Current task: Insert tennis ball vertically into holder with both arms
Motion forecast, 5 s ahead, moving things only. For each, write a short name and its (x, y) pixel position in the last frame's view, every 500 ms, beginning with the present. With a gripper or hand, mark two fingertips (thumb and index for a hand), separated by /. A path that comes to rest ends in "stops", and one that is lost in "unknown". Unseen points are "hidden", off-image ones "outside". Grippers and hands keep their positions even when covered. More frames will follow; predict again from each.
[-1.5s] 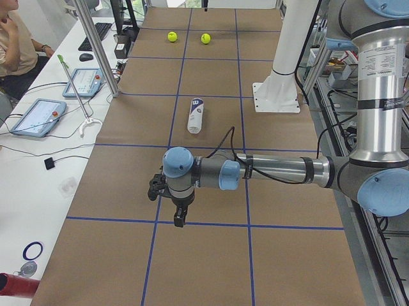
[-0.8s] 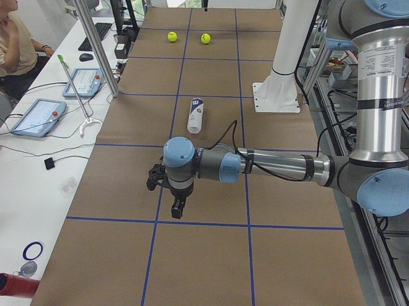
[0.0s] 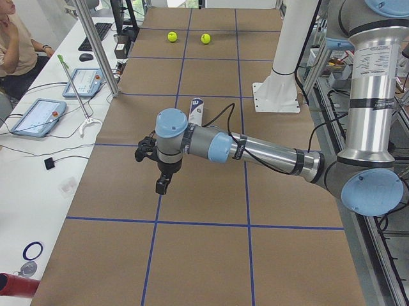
hand on the left: (4, 21)/(8, 18) (3, 22)/(7, 19) (1, 23)/(5, 20) (2, 26)/(5, 23) (2, 28)/(6, 26) (1, 30)/(5, 28) outside outside outside outside outside
hand on the right: (49, 55)/(54, 55) (33, 38)/(34, 39) (17, 22)/(14, 24) (11, 20)/(7, 23) (5, 19)/(1, 21) (6, 22)/(1, 25) stops
robot's left gripper: (163, 192)/(173, 172) (141, 172)/(155, 155) (137, 161)/(153, 146) (141, 128)/(160, 120) (153, 102)/(171, 97) (171, 93)/(187, 89) (180, 90)/(196, 89) (185, 93)/(200, 95) (188, 97)/(203, 99) (190, 100)/(204, 103) (189, 103)/(204, 105)
robot's right gripper: (201, 11)/(201, 5) (198, 9)/(198, 3) (195, 7)/(194, 0) (191, 4)/outside (193, 7)/(191, 0) (194, 8)/(192, 2) stops

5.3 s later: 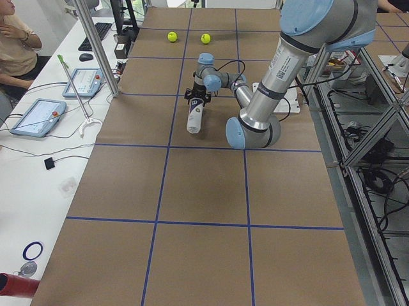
clear tennis ball can: (195, 115) (194, 113) (194, 111) (191, 101) (189, 87) (189, 77) (190, 69) (187, 68) (188, 71) (189, 74) (190, 76)
robot's left gripper: (189, 105)/(203, 107) (189, 106)/(203, 108) (190, 105)/(201, 107) (187, 91)/(199, 93) (184, 69)/(196, 71) (185, 54)/(198, 54) (183, 51)/(195, 49) (179, 51)/(191, 49) (180, 56)/(192, 53) (183, 62)/(195, 59) (186, 63)/(198, 60)

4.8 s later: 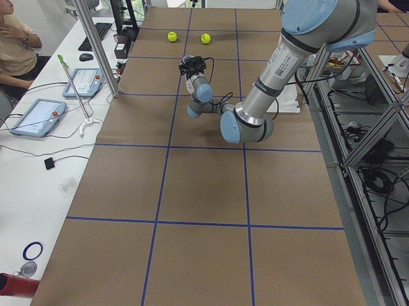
yellow tennis ball: (206, 39) (206, 39) (206, 39) (206, 39) (206, 39) (206, 39) (206, 39) (206, 39) (204, 38) (199, 35) (194, 32)
robot's right gripper: (195, 10)/(192, 4) (196, 17)/(194, 12) (197, 22)/(195, 17) (200, 27)/(198, 22) (205, 34)/(203, 29) (207, 40)/(206, 34) (208, 43)/(206, 36) (208, 44)/(207, 38) (207, 43)/(206, 39) (201, 39)/(199, 36) (196, 36)/(195, 33)

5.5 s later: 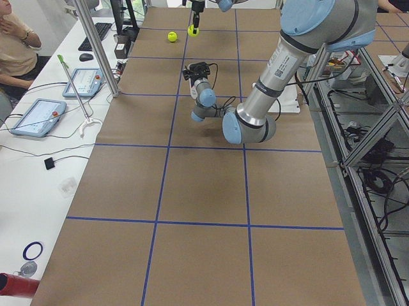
yellow tennis ball: (193, 31) (194, 33) (194, 35) (193, 42) (191, 54) (191, 57) (192, 64) (193, 77) (194, 89) (195, 95) (195, 95)
robot's right gripper: (195, 35)/(194, 32) (195, 33)/(195, 31) (195, 37)/(196, 34) (193, 49)/(196, 45) (190, 61)/(193, 55) (191, 64)/(194, 58) (193, 65)/(197, 57) (194, 64)/(197, 56) (184, 52)/(185, 44) (176, 36)/(175, 28) (173, 33)/(171, 26)

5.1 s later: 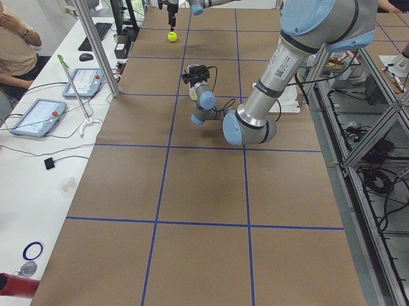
yellow tennis ball: (172, 37) (172, 37) (172, 37) (172, 37) (172, 37) (171, 37) (169, 36) (171, 39) (178, 46) (186, 52) (191, 61)
hand on the left: outside outside outside outside outside outside (31, 41)/(36, 43) (35, 40)/(40, 42) (41, 36)/(46, 39) (48, 33)/(53, 36) (45, 27)/(50, 29)
hand on the right: (6, 14)/(1, 17) (6, 15)/(1, 17) (6, 15)/(1, 18) (13, 18)/(10, 21) (21, 22)/(23, 25) (30, 25)/(35, 30) (40, 32)/(46, 36) (47, 37)/(51, 41) (49, 39)/(53, 43) (50, 42)/(55, 45) (51, 42)/(55, 46)
robot's right gripper: (173, 32)/(171, 26) (174, 35)/(172, 29) (174, 37)/(172, 31) (172, 38)/(170, 31) (173, 40)/(171, 33) (174, 42)/(172, 36) (168, 41)/(167, 36) (164, 44)/(165, 41) (170, 48)/(172, 48) (183, 52)/(184, 54) (190, 60)/(192, 60)

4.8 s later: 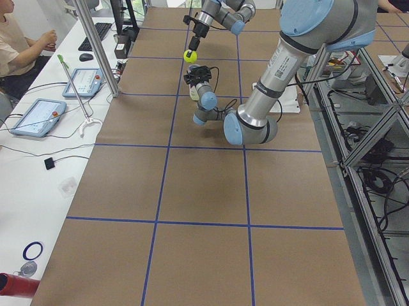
yellow tennis ball: (190, 56) (192, 68) (194, 80) (196, 87) stops
hand on the left: (52, 31)/(56, 34) (37, 22)/(41, 22) (22, 14)/(25, 11) (14, 9)/(16, 4) (12, 9)/(15, 4) (10, 9)/(13, 5) (11, 9)/(14, 5) (11, 9)/(14, 5) (21, 12)/(25, 8) (36, 15)/(40, 13) (44, 17)/(49, 16)
robot's left gripper: (188, 72)/(202, 69) (188, 72)/(202, 69) (188, 72)/(202, 69) (188, 72)/(202, 69) (188, 71)/(202, 68) (185, 67)/(200, 64) (176, 69)/(191, 66) (158, 84)/(173, 81) (131, 106)/(148, 99) (121, 138)/(139, 129) (117, 173)/(136, 162)
robot's right gripper: (187, 58)/(189, 58) (192, 61)/(194, 60) (193, 61)/(195, 60) (194, 60)/(196, 58) (187, 50)/(189, 46) (175, 32)/(176, 26) (178, 20)/(177, 13) (188, 10)/(187, 4) (196, 8)/(195, 2) (198, 8)/(197, 3) (199, 9)/(198, 3)

